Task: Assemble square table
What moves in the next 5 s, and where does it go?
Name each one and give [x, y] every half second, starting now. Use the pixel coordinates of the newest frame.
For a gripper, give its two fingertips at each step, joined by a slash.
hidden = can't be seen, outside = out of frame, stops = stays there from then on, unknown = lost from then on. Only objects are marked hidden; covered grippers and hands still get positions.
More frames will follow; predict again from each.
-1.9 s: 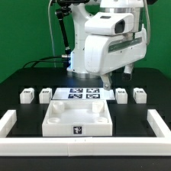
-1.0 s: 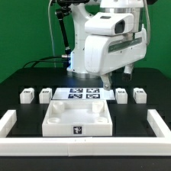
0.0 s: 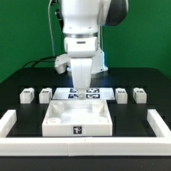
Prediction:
white square tabletop: [77, 118] [77, 118] [77, 118] [80, 120] [80, 120] [104, 123] [121, 125] stops
gripper: [82, 98]/[82, 89] [78, 113]/[76, 102] [77, 112]/[76, 104] [76, 109]/[76, 108] [76, 109]/[76, 108] [101, 114]/[101, 113] [116, 114]/[116, 113] [116, 116]/[115, 111] [116, 120]/[114, 108] [116, 120]/[114, 108] [125, 104]/[129, 94]

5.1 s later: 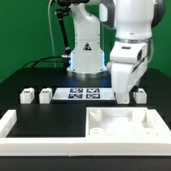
white table leg: [140, 95] [140, 95] [140, 95] [140, 95] [140, 95] [140, 95] [140, 95] [140, 95] [142, 95] [142, 95] [141, 80]
gripper: [127, 102]/[133, 93] [129, 97]/[142, 90] [135, 94]/[155, 90] [136, 94]/[158, 91] [135, 93]/[156, 91] [133, 92]/[153, 90] [134, 93]/[154, 92] [134, 96]/[154, 96] [140, 97]/[148, 96] [140, 97]/[148, 96] [138, 80]/[147, 80]

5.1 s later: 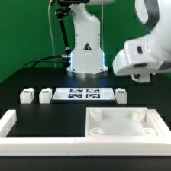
white table leg: [141, 76] [142, 76] [143, 80] [144, 83] [150, 88] [151, 97] [153, 107] [153, 112] [151, 114] [152, 117] [152, 118]
gripper: [138, 77]/[148, 76] [140, 77]/[150, 76] [136, 64]/[147, 62] [138, 78]/[150, 76] [144, 81]/[157, 79] [142, 88]/[155, 86] [147, 101]/[160, 99] [148, 102]/[161, 100] [145, 106]/[157, 105] [145, 109]/[158, 107] [138, 110]/[165, 106]

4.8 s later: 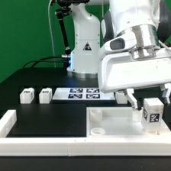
gripper: [141, 110]/[162, 106] [137, 110]/[166, 106] [137, 103]/[167, 98] [139, 107]/[169, 101] [139, 107]/[169, 100] [140, 111]/[169, 105] [145, 111]/[166, 107] [147, 109]/[162, 110] [148, 108]/[160, 111] [149, 108]/[158, 113] [144, 107]/outside

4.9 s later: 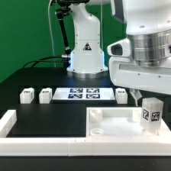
gripper: [144, 107]/outside [138, 110]/[169, 109] [139, 113]/[167, 109] [146, 112]/[160, 111] [145, 112]/[157, 114] [146, 111]/[154, 115] [137, 110]/[167, 114] [136, 113]/[167, 110] [143, 113]/[158, 112] [143, 111]/[156, 113] [146, 110]/[153, 115]

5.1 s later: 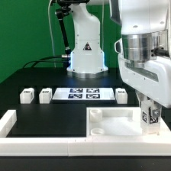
gripper: [147, 110]/[154, 115] [138, 110]/[165, 115] [134, 112]/[166, 112] [140, 113]/[161, 112] [143, 112]/[158, 113] [144, 111]/[152, 116] [144, 109]/[154, 117] [139, 110]/[168, 116] [139, 111]/[169, 111] [139, 111]/outside [141, 110]/outside

